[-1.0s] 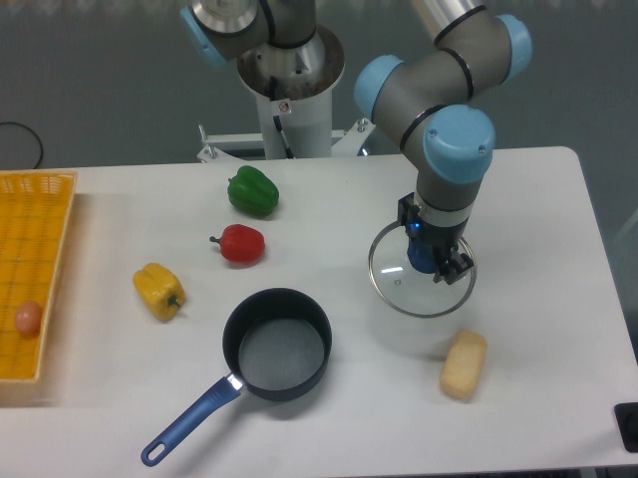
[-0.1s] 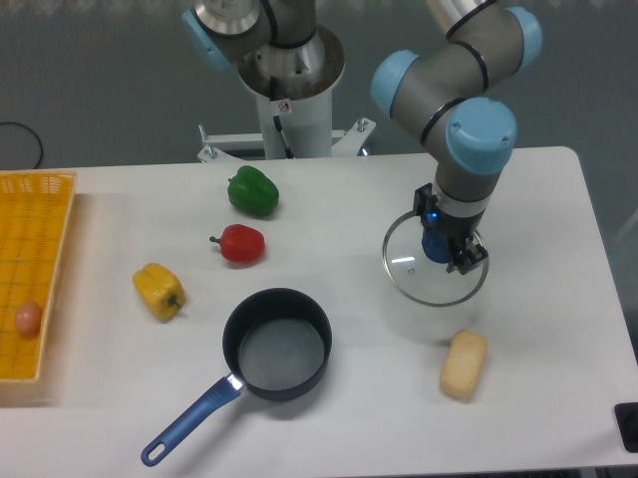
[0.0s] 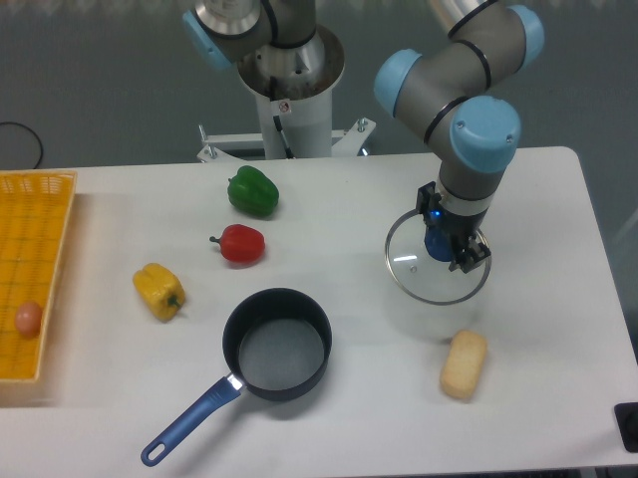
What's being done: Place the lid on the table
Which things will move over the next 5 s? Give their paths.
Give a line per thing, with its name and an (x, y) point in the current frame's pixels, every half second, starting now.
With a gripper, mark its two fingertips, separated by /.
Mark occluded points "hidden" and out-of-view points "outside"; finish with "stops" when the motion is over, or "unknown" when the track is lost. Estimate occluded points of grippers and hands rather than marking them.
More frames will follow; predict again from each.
glass lid with blue knob: (439, 256) (448, 255) (458, 268) (462, 276) (467, 275) (474, 276) (475, 278) (475, 280) stops
gripper: (455, 265)/(432, 235) (464, 261)/(443, 231) (475, 279)/(454, 250) (477, 287)/(457, 257) (483, 284)/(463, 254) (490, 285)/(470, 256) (490, 288)/(471, 258) stops

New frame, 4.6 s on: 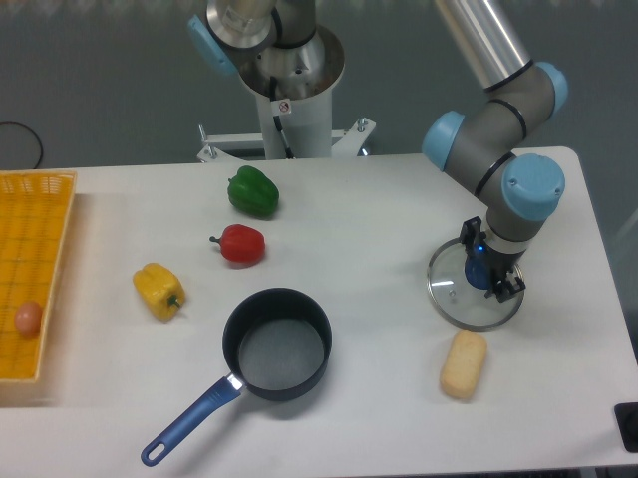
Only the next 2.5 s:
gripper: (490, 292)/(471, 263) (490, 293)/(471, 262) (491, 294)/(470, 261) (499, 292)/(472, 250) (489, 290)/(463, 247) (467, 296)/(445, 248)

